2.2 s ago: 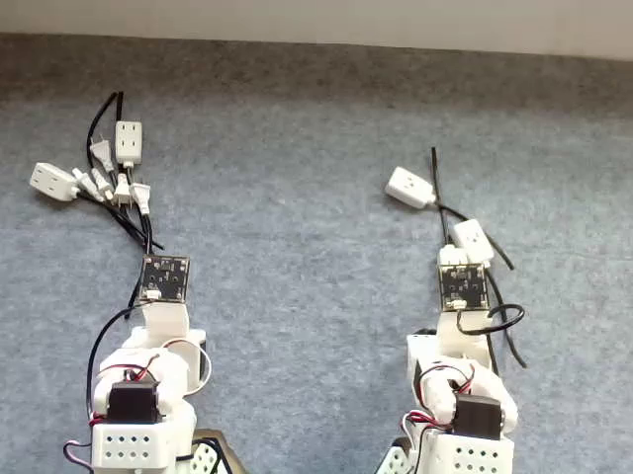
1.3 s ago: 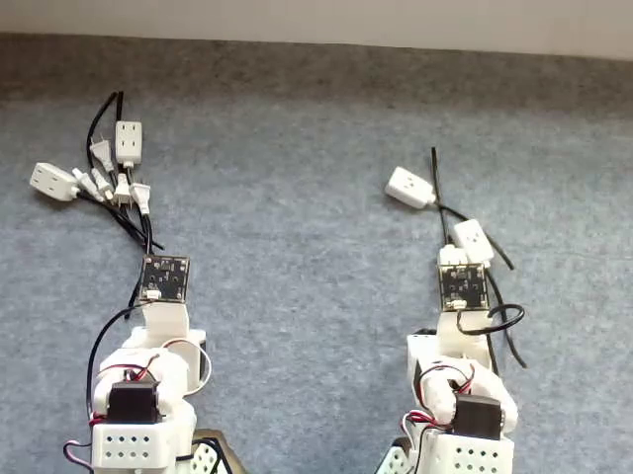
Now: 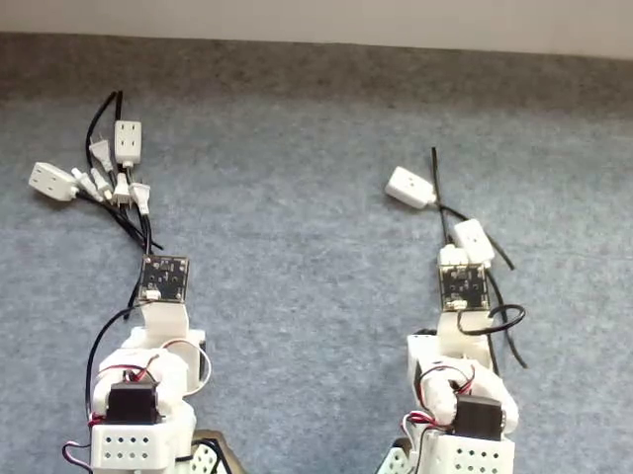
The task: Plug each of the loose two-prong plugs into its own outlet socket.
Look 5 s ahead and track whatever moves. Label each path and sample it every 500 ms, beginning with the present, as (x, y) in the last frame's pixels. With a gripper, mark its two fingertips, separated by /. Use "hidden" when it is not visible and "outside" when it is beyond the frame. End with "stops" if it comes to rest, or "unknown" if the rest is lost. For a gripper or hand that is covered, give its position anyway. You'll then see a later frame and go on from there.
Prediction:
left gripper: (172, 314)/(182, 314) (172, 314)/(182, 314) (172, 314)/(182, 314) (172, 314)/(182, 314) (178, 315)/(188, 315) (187, 316)/(197, 317) stops
right gripper: (443, 318)/(453, 318) (443, 318)/(453, 318) (443, 318)/(453, 318) (443, 318)/(453, 318) (444, 316)/(454, 316) (457, 292)/(485, 291) (470, 261)/(521, 260) (454, 262)/(499, 263) (439, 263)/(478, 267) (435, 249)/(474, 252) (440, 240)/(478, 245)

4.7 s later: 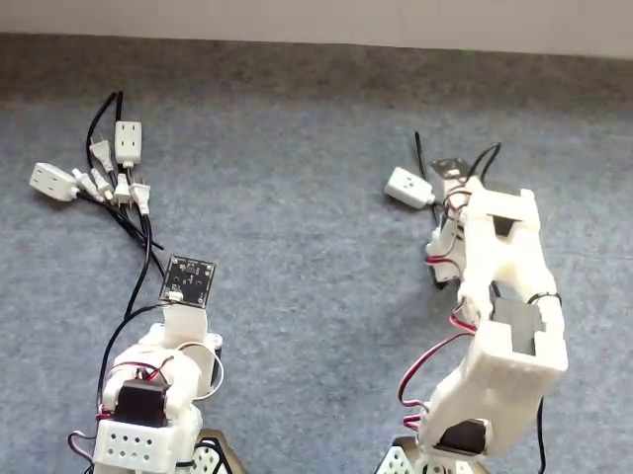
white socket with curved cord: (409, 188) (409, 188) (409, 188) (409, 190) (409, 190) (408, 191) (408, 191) (378, 190) hidden hidden (308, 191)
white socket with straight cord: hidden hidden (444, 253) (444, 253) (444, 253) hidden hidden hidden hidden hidden (281, 236)
white socket with curved cord: hidden hidden (474, 241) (475, 238) (473, 236) (473, 235) (478, 232) (483, 228) stops
right gripper: (436, 247)/(475, 251) (443, 235)/(481, 241) (435, 215)/(475, 221) (434, 216)/(470, 221) (429, 211)/(458, 215) (423, 208)/(442, 211) (434, 213)/(443, 215) (405, 192)/(414, 193) (345, 184)/(354, 182) (284, 176)/(294, 172) (281, 155)/(313, 153)

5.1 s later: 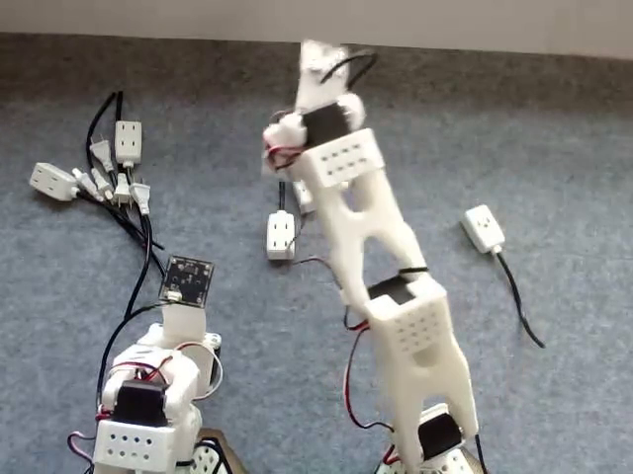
white four-slot socket: (129, 143) (129, 143) (129, 143) (129, 143) (129, 143) (129, 143) (129, 143) (130, 141) (138, 136) hidden (140, 134)
left gripper: (187, 316)/(197, 317) (146, 288)/(168, 286) (91, 255)/(144, 254) (61, 206)/(117, 206) (68, 189)/(116, 181) (99, 205)/(141, 191) (114, 203)/(153, 190) (116, 203)/(150, 190) (138, 196)/(159, 186) (151, 201)/(166, 205) (151, 216)/(161, 231)
right gripper: (280, 151)/(316, 149) (431, 128)/(477, 134) (447, 247)/(487, 255) (427, 307)/(462, 313) (419, 331)/(451, 337) stops

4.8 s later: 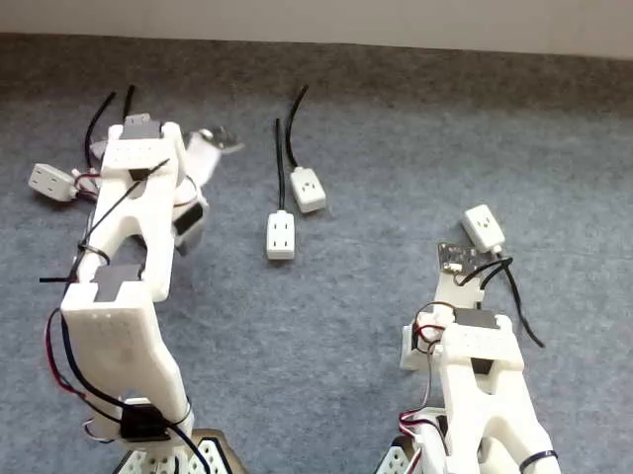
white two-prong plug: hidden hidden hidden hidden hidden hidden (281, 203) (290, 212) (309, 226) hidden hidden
left gripper: (149, 213)/(160, 227) (152, 221)/(161, 236) (154, 219)/(163, 234) (158, 217)/(168, 232) (177, 206)/(187, 220) (221, 213)/(234, 226) (260, 209)/(280, 214) (280, 207)/(307, 208) (299, 220)/(328, 220) (307, 224)/(334, 226) (306, 228)/(334, 230)
right gripper: (418, 332)/(450, 338) (418, 332)/(450, 338) (418, 332)/(450, 338) (418, 332)/(450, 338) (418, 332)/(450, 338) (418, 332)/(450, 338) (418, 332)/(450, 338) (431, 290)/(464, 295) (414, 231)/(451, 230) (346, 223)/(384, 213) (308, 221)/(343, 206)

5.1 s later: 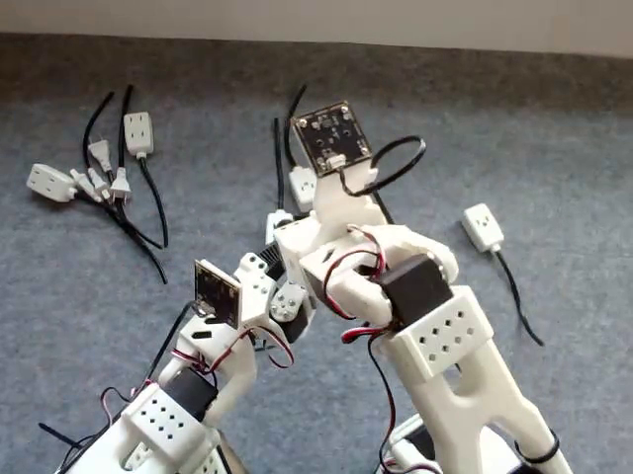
white two-prong plug: hidden (317, 248) (306, 244) (270, 233) (246, 248) (242, 266) hidden hidden (242, 269) stops
left gripper: (306, 229)/(333, 231) (314, 239)/(334, 247) (299, 238)/(326, 237) (259, 232)/(290, 223) (226, 254)/(251, 257) (219, 268)/(240, 286) (224, 250)/(251, 278) (218, 239)/(255, 268) (201, 243)/(247, 260) (203, 253)/(243, 265) (208, 255)/(247, 266)
right gripper: (305, 220)/(339, 205) (338, 184)/(366, 179) (339, 117)/(374, 109) (402, 86)/(448, 91) (473, 158)/(517, 172) (486, 231)/(523, 243) (457, 278)/(489, 288) (439, 306)/(469, 315) stops

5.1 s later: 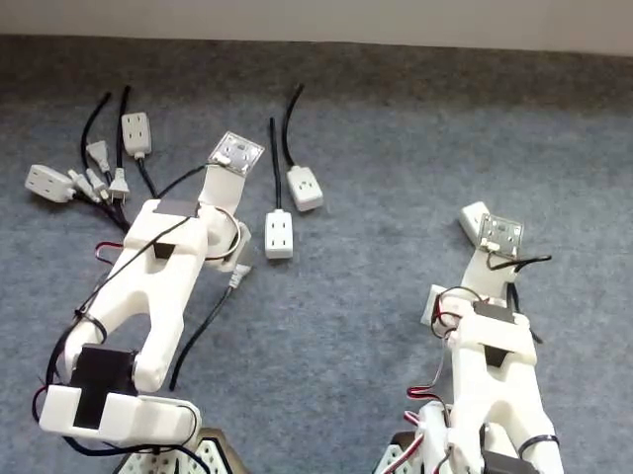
white socket with straight cord: (279, 235) (279, 235) (279, 235) (279, 235) (281, 234) (286, 234) (293, 233) stops
left gripper: (209, 255)/(247, 267) (202, 258)/(240, 270) (213, 260)/(252, 275) (216, 259)/(251, 274) (216, 259)/(251, 274) (228, 262)/(264, 277) (243, 266)/(279, 282) (253, 268)/(289, 285) (254, 267)/(291, 283) (257, 267)/(291, 282) (263, 270)/(290, 282)

